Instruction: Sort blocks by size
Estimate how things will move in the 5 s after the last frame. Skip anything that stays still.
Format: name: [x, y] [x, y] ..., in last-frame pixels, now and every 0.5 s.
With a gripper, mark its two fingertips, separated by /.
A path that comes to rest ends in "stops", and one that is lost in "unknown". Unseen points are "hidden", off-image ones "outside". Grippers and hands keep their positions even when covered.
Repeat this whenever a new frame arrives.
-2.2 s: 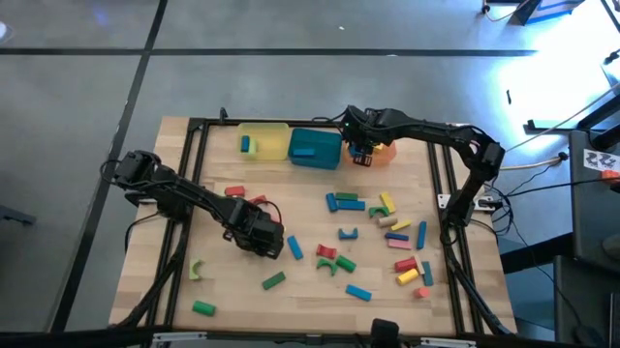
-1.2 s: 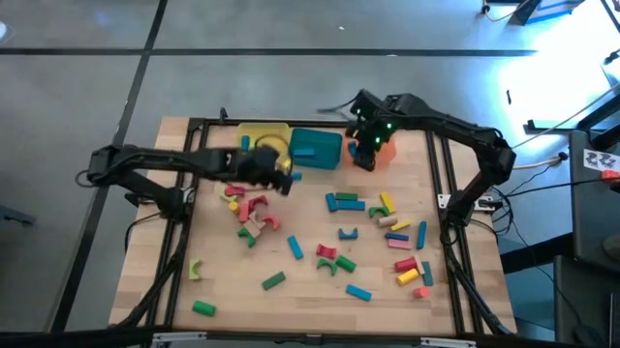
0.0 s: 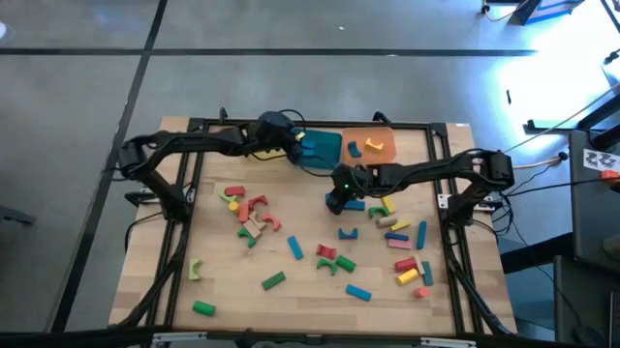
blue cylinder block: [331, 202] [330, 202] [312, 183] [294, 164] [275, 145] [270, 142] stops
robot's left gripper: [297, 135]/[300, 138] [284, 132]/[287, 135] [275, 146]/[278, 150] [246, 162]/[249, 165] [232, 178]/[235, 180] [233, 189]/[236, 192] [222, 217]/[225, 219] [214, 222]/[220, 226] [216, 212]/[225, 218] [227, 204]/[236, 210] [231, 201]/[240, 207]
robot's right gripper: [330, 194]/[336, 188] [328, 200]/[334, 194] [326, 204]/[331, 199] [295, 184]/[299, 177] [270, 147]/[275, 141] [266, 133]/[272, 126] [271, 133]/[278, 123] [284, 132]/[290, 121] [296, 164]/[300, 153] [298, 177]/[301, 164] [310, 186]/[311, 172]

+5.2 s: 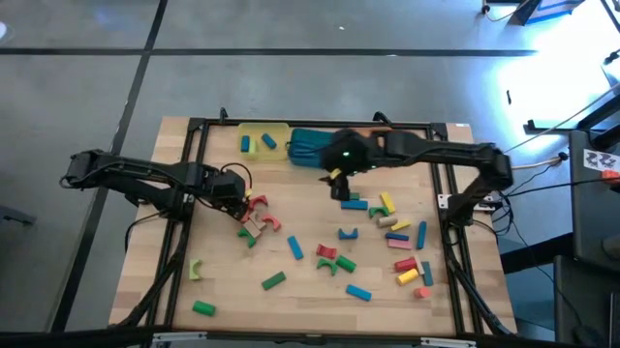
robot's left gripper: [231, 201]/[239, 208] [230, 201]/[239, 208] [230, 202]/[239, 208] [230, 201]/[239, 207] [230, 202]/[239, 208] [230, 202]/[239, 208] [233, 203]/[241, 209] [234, 206]/[239, 209] [231, 200]/[236, 203] [250, 149]/[256, 152] [263, 129]/[269, 132]
robot's right gripper: [321, 181]/[322, 167] [340, 187]/[343, 174] [344, 191]/[348, 179] [342, 190]/[346, 179] [343, 190]/[346, 179] [343, 190]/[346, 179] [343, 191]/[346, 179] [343, 194]/[346, 183] [345, 197]/[347, 185] [354, 199]/[357, 187] [361, 197]/[365, 186]

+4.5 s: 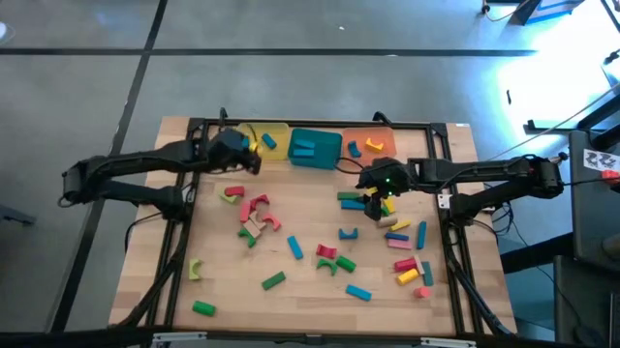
robot's left gripper: [250, 149]/[256, 152] [263, 129]/[269, 132] [262, 133]/[269, 138] [260, 130]/[270, 136] [262, 127]/[272, 133] [263, 126]/[272, 133] [267, 130]/[276, 138] stops
robot's right gripper: [354, 199]/[357, 187] [361, 197]/[365, 186] [363, 194]/[367, 182] [366, 199]/[370, 188] [362, 207]/[365, 196] [362, 209]/[364, 197] [362, 208]/[364, 197] [361, 208]/[361, 196] [358, 211]/[357, 198] [357, 211]/[356, 199] [358, 212]/[356, 204]

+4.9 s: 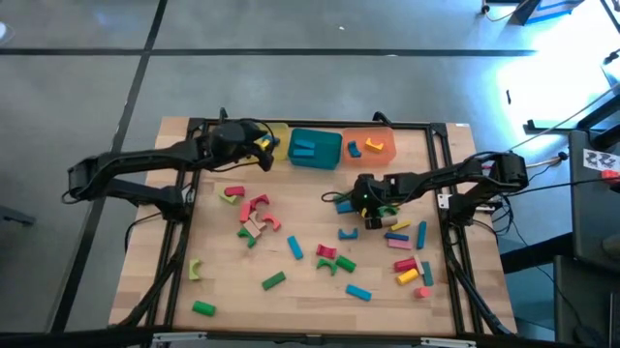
long blue rectangular block: [349, 206] [339, 200] [327, 167] [325, 158] stops
red arch block: [271, 221] [271, 221] [271, 221] [271, 221] [271, 221] [271, 221] [271, 221] [271, 221] [277, 221] [288, 219] [326, 172]
robot's left gripper: [269, 133]/[277, 141] [268, 143]/[274, 153] [269, 175]/[273, 186] [268, 199]/[269, 211] [251, 220]/[254, 229] [259, 221]/[262, 231] [273, 206]/[273, 218] [272, 210]/[270, 222] [273, 216]/[271, 227] [283, 219]/[282, 221] [332, 168]/[332, 170]
robot's right gripper: [357, 211]/[356, 203] [348, 207]/[347, 198] [325, 168]/[326, 159] [321, 155]/[323, 146] [319, 153]/[321, 145] [321, 152]/[325, 138] [321, 150]/[327, 134] [336, 156]/[342, 138] [341, 172]/[345, 152] [359, 175]/[363, 155] [382, 212]/[380, 195]

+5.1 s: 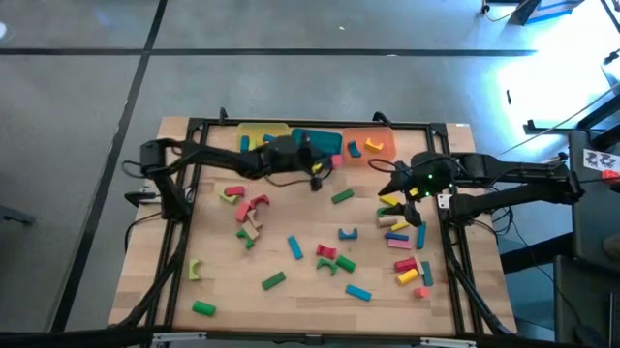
green rectangular block: [343, 196] [343, 196] [343, 196] [343, 196] [343, 196] [343, 197] [341, 197] [332, 186] [321, 154] [319, 150] [318, 149]
red arch block: [335, 160] [355, 149] [359, 147] [367, 148] [368, 148] [368, 148] [368, 148] [368, 148] hidden hidden hidden
robot's left gripper: [338, 157]/[338, 160] [360, 138]/[361, 140] [361, 133]/[364, 140] [357, 130]/[362, 138] [316, 138]/[319, 148] [288, 176]/[290, 185] [285, 197]/[286, 207] [283, 205]/[285, 215] [281, 214]/[283, 223] [289, 219]/[291, 229] [300, 234]/[296, 244]
robot's right gripper: [381, 213]/[379, 196] [373, 214]/[373, 197] [369, 214]/[369, 197] [368, 200]/[369, 182] [353, 197]/[352, 180] [350, 202]/[347, 186] [349, 203]/[347, 196] [334, 189]/[333, 182] [320, 157]/[320, 149] [323, 145]/[324, 136] [337, 147]/[338, 138]

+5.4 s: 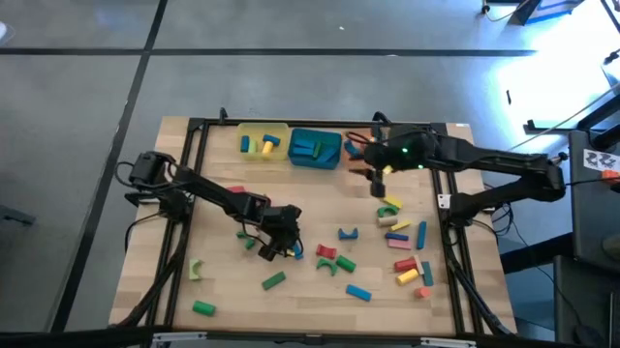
blue rectangular block: [294, 247] [295, 246] [298, 242] [310, 187] [320, 153] [325, 151] stops
robot's left gripper: [298, 239]/[293, 248] [299, 241]/[292, 249] [299, 238]/[296, 242] [323, 197]/[322, 202] [318, 141]/[319, 147] [317, 139]/[321, 149] [308, 152]/[310, 162] [277, 176]/[279, 186] [243, 205]/[247, 215] [232, 229]/[236, 240] [214, 253]/[218, 264]
robot's right gripper: [349, 172]/[350, 162] [356, 211]/[353, 201] [364, 233]/[360, 222] [368, 235]/[366, 226] [361, 241]/[360, 232] [351, 240]/[351, 224] [352, 242]/[349, 227] [350, 234]/[349, 227] [350, 201]/[349, 194] [369, 156]/[369, 148] [364, 146]/[366, 136]

